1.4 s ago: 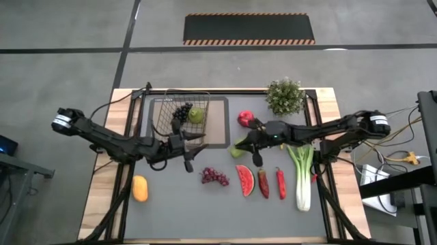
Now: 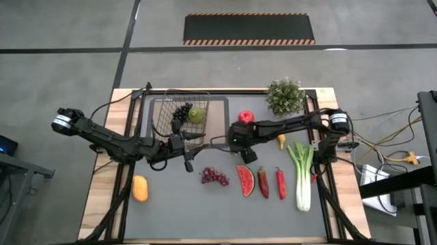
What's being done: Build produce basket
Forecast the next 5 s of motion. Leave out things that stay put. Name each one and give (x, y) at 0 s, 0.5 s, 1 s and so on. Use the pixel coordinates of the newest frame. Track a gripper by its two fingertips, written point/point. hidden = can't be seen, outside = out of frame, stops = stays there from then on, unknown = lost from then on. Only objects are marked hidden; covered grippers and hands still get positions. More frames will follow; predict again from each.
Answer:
elongated green pear: hidden hidden hidden (224, 139) (224, 138) (210, 129) (192, 117) (193, 123) hidden hidden hidden
robot's left gripper: (205, 135)/(208, 143) (205, 135)/(208, 143) (212, 136)/(216, 148) (221, 128)/(228, 140) (224, 131)/(226, 137) (221, 129)/(224, 133) (189, 108)/(193, 110) (190, 116)/(194, 118) (196, 115)/(199, 116) stops
robot's right gripper: (238, 150)/(234, 139) (220, 147)/(221, 135) (218, 143)/(219, 133) (218, 143)/(219, 133) (218, 144)/(219, 133) (221, 145)/(222, 131) (233, 133)/(237, 118) (233, 136)/(237, 122) stops

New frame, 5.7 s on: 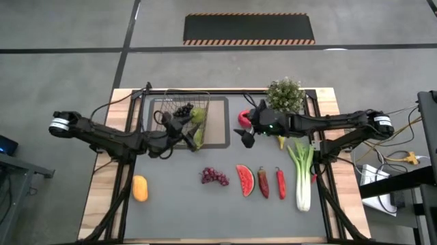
red apple: (246, 119) (246, 119) (246, 119) (245, 119) (243, 117) (230, 110) (205, 115) (185, 123) (183, 128) (178, 133) (175, 135)
robot's left gripper: (194, 117)/(200, 124) (194, 122)/(199, 130) (190, 119)/(196, 126) (188, 117)/(193, 125) (184, 114)/(190, 122) (175, 110)/(180, 118) (172, 109)/(178, 117) (170, 108)/(176, 116) stops
robot's right gripper: (234, 129)/(241, 115) (241, 119)/(249, 106) (242, 123)/(249, 111) (240, 123)/(246, 112) (240, 121)/(246, 112) (228, 115)/(234, 104) (204, 121)/(207, 108) (182, 127)/(185, 115) (181, 133)/(184, 121) (179, 134)/(183, 120) (184, 130)/(188, 115)

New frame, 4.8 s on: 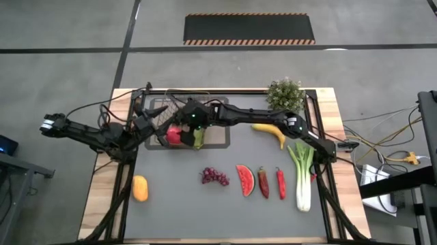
robot's left gripper: (168, 107)/(175, 115) (170, 108)/(176, 116) (185, 116)/(190, 124) (186, 123)/(191, 130) (177, 123)/(179, 126) (175, 126)/(175, 126) (175, 128)/(175, 128) (172, 134)/(172, 134) (174, 128)/(174, 129) (174, 122)/(174, 122) (184, 126)/(185, 126)
robot's right gripper: (178, 132)/(182, 117) (204, 132)/(207, 116) (231, 159)/(229, 143) (242, 161)/(241, 145) stops

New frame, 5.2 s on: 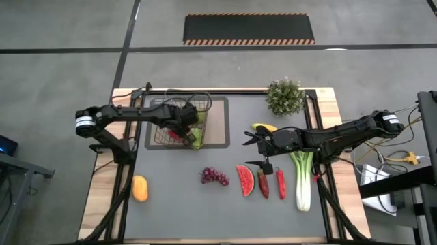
yellow banana: (272, 132) (272, 132) (272, 132) (272, 132) (272, 132) (272, 132) (272, 132) (272, 131) (268, 133) (246, 139) (232, 142)
robot's left gripper: (184, 131)/(184, 131) (177, 128)/(177, 128) (172, 123)/(172, 123) (173, 120)/(173, 120) (180, 117)/(180, 117) (197, 122)/(197, 122) (194, 123)/(194, 123) (195, 124)/(195, 124) (195, 123)/(195, 123) (198, 123)/(199, 124) (216, 127)/(219, 138)
robot's right gripper: (245, 162)/(242, 146) (245, 162)/(243, 146) (245, 162)/(243, 146) (245, 162)/(243, 146) (247, 140)/(253, 127) (256, 134)/(259, 120) (259, 128)/(260, 115) (258, 128)/(258, 121) (256, 127)/(256, 124) (236, 133)/(236, 129) (229, 131)/(229, 126)

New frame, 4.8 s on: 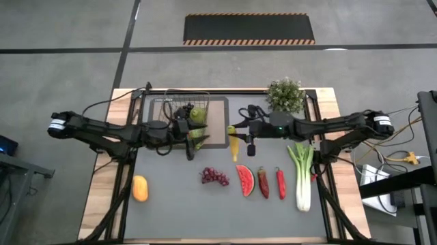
yellow banana: (234, 142) (230, 142) (229, 143) (208, 131) (186, 119) (173, 113) stops
robot's left gripper: (207, 126)/(210, 134) (225, 128)/(228, 139) (229, 132)/(231, 138) (229, 132)/(230, 136) (193, 110)/(196, 113) (173, 103)/(176, 105) (172, 103)/(178, 107) (174, 101)/(182, 107) (190, 112)/(196, 120) (196, 111)/(201, 121) (195, 111)/(201, 120)
robot's right gripper: (228, 132)/(229, 127) (228, 131)/(229, 127) (228, 132)/(229, 128) (230, 136)/(230, 123) (241, 127)/(244, 112) (236, 131)/(239, 117) (236, 131)/(238, 117) (236, 131)/(240, 117) (240, 153)/(241, 143) (243, 174)/(247, 167) (250, 181)/(257, 173)

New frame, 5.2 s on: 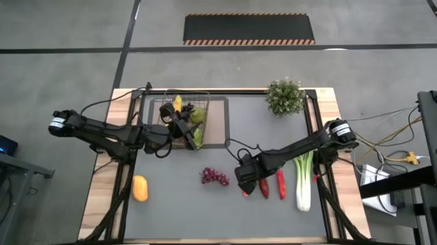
watermelon slice: (246, 180) (246, 180) (245, 180) (239, 171) (236, 181) (237, 169) (215, 114) (201, 94) (192, 106) stops
robot's left gripper: (195, 111)/(201, 120) (195, 111)/(201, 120) (195, 111)/(201, 120) (197, 117)/(202, 127) (200, 124)/(204, 134) (199, 123)/(204, 133) (190, 118)/(195, 129) (185, 115)/(190, 126) (186, 116)/(191, 127) (196, 124)/(200, 134) (211, 150)/(212, 161)
robot's right gripper: (249, 181)/(256, 174) (245, 179)/(251, 171) (243, 177)/(245, 174) (241, 165)/(242, 162) (236, 179)/(234, 175) (236, 163)/(234, 158) (220, 102)/(222, 100) (203, 90)/(205, 88) (201, 95)/(207, 87) (219, 113)/(223, 102) (240, 155)/(240, 144)

